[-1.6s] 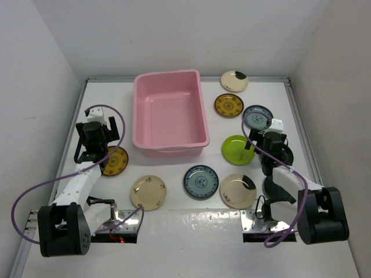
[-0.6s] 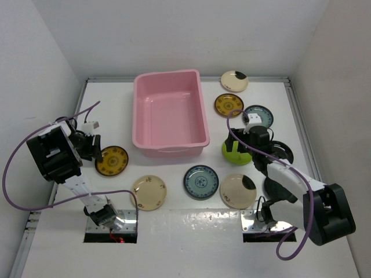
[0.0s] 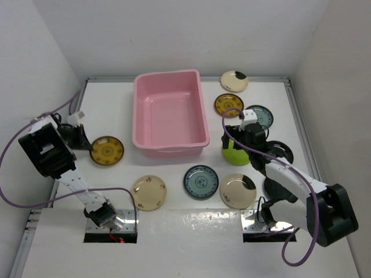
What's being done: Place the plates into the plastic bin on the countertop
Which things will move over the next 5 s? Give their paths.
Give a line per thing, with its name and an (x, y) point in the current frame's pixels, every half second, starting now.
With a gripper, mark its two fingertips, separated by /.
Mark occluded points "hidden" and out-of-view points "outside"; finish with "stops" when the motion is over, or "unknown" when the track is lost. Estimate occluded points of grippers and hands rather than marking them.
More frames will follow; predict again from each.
yellow patterned plate: (107, 151) (128, 139) (149, 127) (168, 116) (165, 116) stops
lime green plate: (238, 150) (238, 150) (238, 150) (238, 150) (238, 150) (237, 148) (228, 136) (192, 95) (166, 110) (165, 115) (165, 115)
robot's left gripper: (94, 148)/(94, 148) (96, 84)/(96, 84) (150, 94)/(150, 94) (155, 109)/(167, 110) (142, 76)/(158, 79) (108, 87)/(125, 86) (101, 89)/(118, 88) (91, 99)/(108, 97) (85, 105)/(102, 102) stops
robot's right gripper: (222, 137)/(241, 135) (211, 123)/(225, 125) (210, 123)/(225, 126) (226, 122)/(246, 126) (242, 156)/(253, 164) (245, 152)/(247, 154) (252, 143)/(252, 144) (203, 93)/(203, 93) (179, 105)/(180, 105) (163, 103)/(176, 103) (217, 140)/(225, 141)

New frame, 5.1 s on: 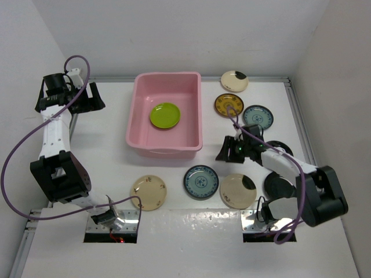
blue patterned plate: (201, 182) (203, 150) (205, 119) (201, 88) (184, 97) (172, 109) (165, 115) stops
cream floral plate: (148, 193) (148, 193) (148, 193) (148, 193) (148, 193) (148, 193) (148, 193) (148, 193) (152, 194) (160, 148) (161, 121)
robot's left gripper: (87, 107)/(104, 105) (85, 110)/(103, 108) (85, 110)/(103, 108) (83, 110)/(102, 108) (84, 111)/(102, 110) (84, 112)/(103, 110) (81, 110)/(101, 109) (84, 112)/(103, 111) stops
robot's right gripper: (216, 158)/(225, 160) (212, 175)/(213, 175) (238, 152)/(239, 152) (218, 89)/(219, 89) (178, 105)/(179, 105) (163, 105)/(179, 104) (167, 183)/(177, 177) (159, 192)/(166, 188) (163, 185)/(163, 185) (174, 145)/(174, 145) (178, 101)/(179, 101)

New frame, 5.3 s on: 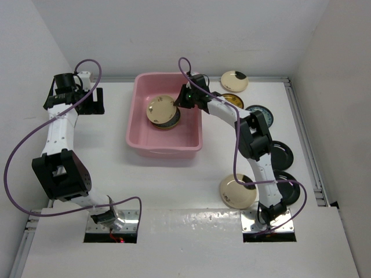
cream plate with black patch: (238, 191) (238, 191) (238, 191) (234, 187) (231, 167) (211, 123) (165, 98) (164, 110) (164, 115) stops
robot's left gripper: (85, 110)/(104, 110) (84, 106)/(103, 107) (94, 104)/(112, 106) (99, 103)/(117, 106) (98, 103)/(116, 105) (96, 103)/(115, 105) (91, 106)/(109, 107) (91, 109)/(109, 110) (90, 109)/(108, 110) (87, 111)/(106, 113) (85, 112)/(104, 114)
robot's right gripper: (175, 104)/(176, 104) (171, 100)/(185, 99) (246, 172)/(261, 180) (243, 180)/(249, 183) (241, 170)/(241, 171) (232, 97)/(232, 97) (179, 95)/(179, 96) (169, 100)/(179, 102) (215, 61)/(224, 66) (245, 91)/(250, 98) (245, 84)/(248, 91)

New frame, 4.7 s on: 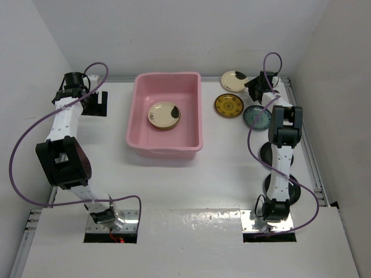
cream plate with black patch: (235, 81) (233, 79) (232, 74) (179, 68) (162, 109) (164, 114) stops
yellow patterned plate: (229, 105) (229, 105) (229, 105) (229, 105) (229, 105) (229, 105) (229, 105) (227, 102) (228, 101) (197, 71) (172, 94)
robot's right gripper: (246, 86)/(250, 93) (241, 85)/(242, 87) (242, 90)/(242, 90) (197, 65)/(197, 65) (174, 109)/(175, 109) (168, 103)/(183, 102) (232, 107)/(239, 114) (233, 112)/(236, 118) (234, 109)/(234, 110) (223, 69)/(224, 70) (176, 105)/(176, 105)

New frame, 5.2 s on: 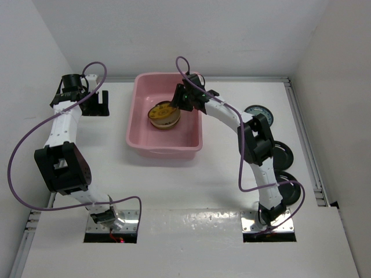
blue patterned plate: (258, 118) (258, 118) (258, 118) (255, 115) (235, 99) (172, 87) (166, 111) stops
black plate: (277, 155) (277, 155) (277, 155) (277, 155) (277, 155) (277, 155) (277, 155) (277, 155) (277, 155) (264, 144) (246, 115)
robot's left gripper: (90, 113)/(108, 113) (90, 113)/(109, 114) (90, 114)/(108, 115) (88, 116)/(107, 117) (89, 116)/(108, 117) (108, 109)/(121, 112) (109, 115)/(123, 117) (108, 111)/(123, 114) (107, 111)/(123, 114) stops
robot's right gripper: (171, 105)/(179, 107) (196, 86)/(208, 89) (261, 124)/(272, 134) (267, 123)/(267, 124) (251, 97)/(252, 97) (184, 90)/(185, 90) (170, 100)/(182, 102) (233, 101)/(242, 104) (285, 154)/(295, 168) (280, 155)/(281, 156) (257, 127)/(257, 127)

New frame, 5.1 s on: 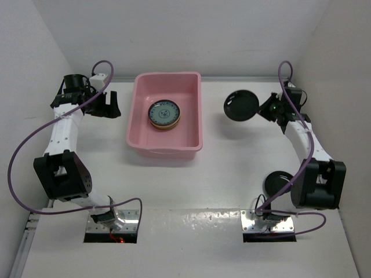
black plate: (241, 105) (178, 79) (164, 102) (163, 111) stops
black plate: (282, 188) (282, 188) (282, 188) (282, 188) (282, 188) (282, 186) (276, 167) (260, 139) (258, 137) (239, 109) (197, 69)
robot's left gripper: (105, 111)/(121, 114) (105, 111)/(121, 114) (105, 112)/(121, 115) (105, 112)/(121, 115) (108, 108)/(124, 112) (111, 103)/(126, 107) (110, 105)/(125, 109) (109, 106)/(125, 110) (108, 106)/(124, 110) (107, 107)/(123, 110) (106, 108)/(122, 112)
robot's right gripper: (256, 110)/(257, 111) (195, 79)/(196, 79) (176, 100)/(177, 100) (175, 93)/(189, 95) (286, 161)/(295, 178) (291, 189)/(294, 210) (279, 169)/(284, 179) (258, 149)/(264, 156) (263, 150)/(263, 150) (259, 111)/(259, 111) (186, 92)/(186, 92)

